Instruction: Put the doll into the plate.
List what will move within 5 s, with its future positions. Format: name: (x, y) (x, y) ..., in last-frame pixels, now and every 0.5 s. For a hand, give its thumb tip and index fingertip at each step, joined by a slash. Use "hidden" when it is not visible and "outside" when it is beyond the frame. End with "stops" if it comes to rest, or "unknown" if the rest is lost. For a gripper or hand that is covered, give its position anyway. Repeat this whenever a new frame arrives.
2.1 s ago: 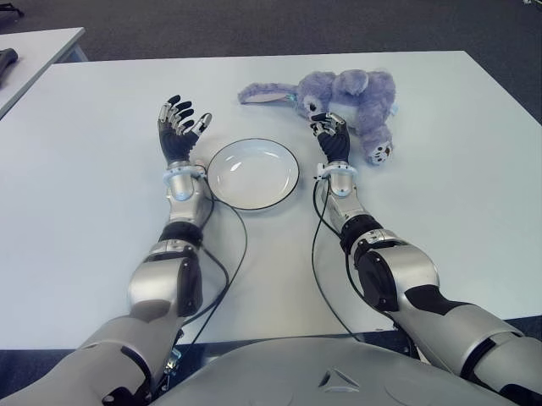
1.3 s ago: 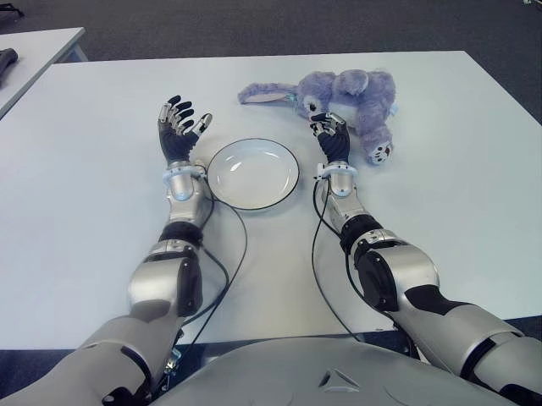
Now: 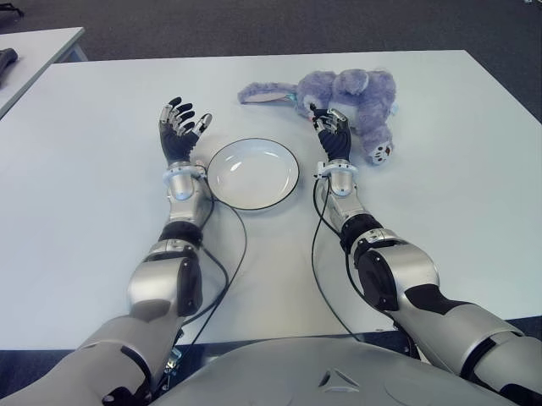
right robot hand: (316, 120)/(311, 106) (316, 105)/(311, 93) (316, 88)/(312, 76) (310, 62)/(327, 37) (304, 57)/(340, 4) (316, 45)/(361, 0) (334, 38)/(377, 0) (349, 49)/(382, 2) (363, 61)/(383, 10) (371, 70)/(390, 20) (375, 76)/(388, 27)

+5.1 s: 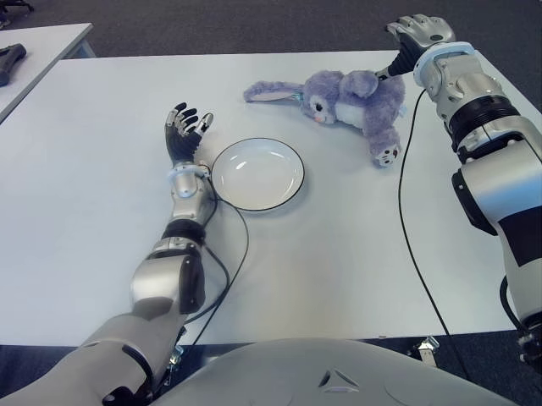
right robot hand: (376, 78)/(387, 28) (370, 79)/(375, 30) (366, 77)/(371, 29) (363, 73)/(371, 22) (360, 69)/(371, 16) (357, 67)/(367, 17) (356, 69)/(364, 15) (338, 70)/(349, 16) (324, 74)/(336, 19) (321, 75)/(332, 22) (317, 83)/(327, 34)

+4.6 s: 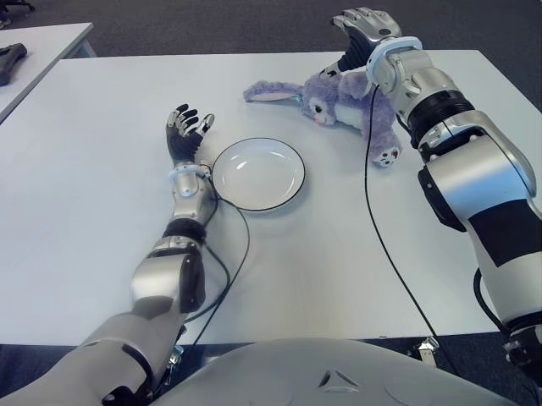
right robot hand: (320, 75)/(331, 22) (316, 85)/(326, 36) (316, 102)/(326, 57) (319, 116)/(328, 73) (321, 121)/(329, 78) (324, 121)/(330, 78) (326, 121)/(332, 79) (327, 121)/(334, 79) stops

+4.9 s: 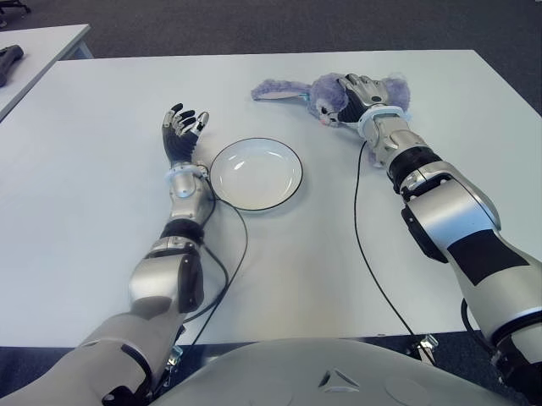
purple plush rabbit: (350, 106) (337, 109) (325, 113) (307, 118) (286, 132) (282, 137) (286, 135) (291, 132) (295, 131) (298, 130) (301, 129)
white plate with dark rim: (257, 173) (255, 174) (254, 174) (252, 174) (252, 189) (254, 198) stops
right robot hand: (330, 118)/(339, 81) (318, 123)/(324, 85) (306, 127)/(309, 88) (290, 134)/(288, 93) (274, 155)/(256, 112) (272, 161)/(251, 120) (278, 149)/(263, 115) (285, 133)/(277, 108) (288, 129)/(282, 105) (291, 128)/(285, 104) (295, 127)/(289, 103)

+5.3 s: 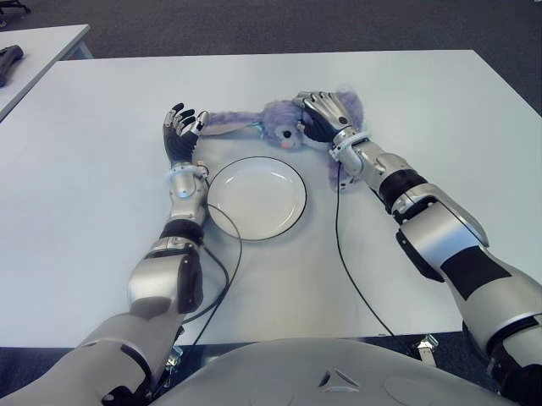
purple plush rabbit: (305, 128) (317, 118) (320, 104) (322, 91) (313, 82) (298, 73) (280, 68) (252, 73) (242, 97) (231, 120) (231, 144)
right robot hand: (299, 125)/(293, 101) (314, 112)/(309, 86) (320, 98)/(316, 70) (326, 85)/(323, 55) (320, 75)/(317, 41) (309, 67)/(305, 30) (294, 62)/(284, 19) (268, 62)/(249, 15) (256, 83)/(234, 41) (245, 104)/(218, 68) (243, 129)/(216, 98)

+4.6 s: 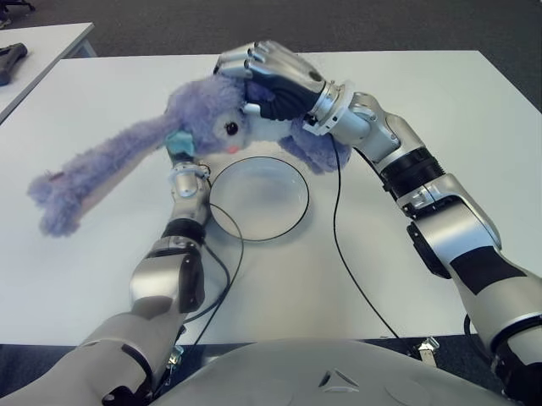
purple plush rabbit: (229, 125) (231, 149) (234, 173) (232, 179) (229, 183) (228, 187) (230, 191) (232, 195) stops
right robot hand: (243, 108)/(215, 73) (243, 134)/(216, 105) (243, 159)/(218, 137) (241, 168)/(216, 146) (238, 174)/(215, 153) (241, 184)/(218, 161) (250, 196)/(228, 174) (259, 208)/(239, 186) (268, 230)/(243, 195) (269, 240)/(242, 198) (266, 239)/(239, 195)

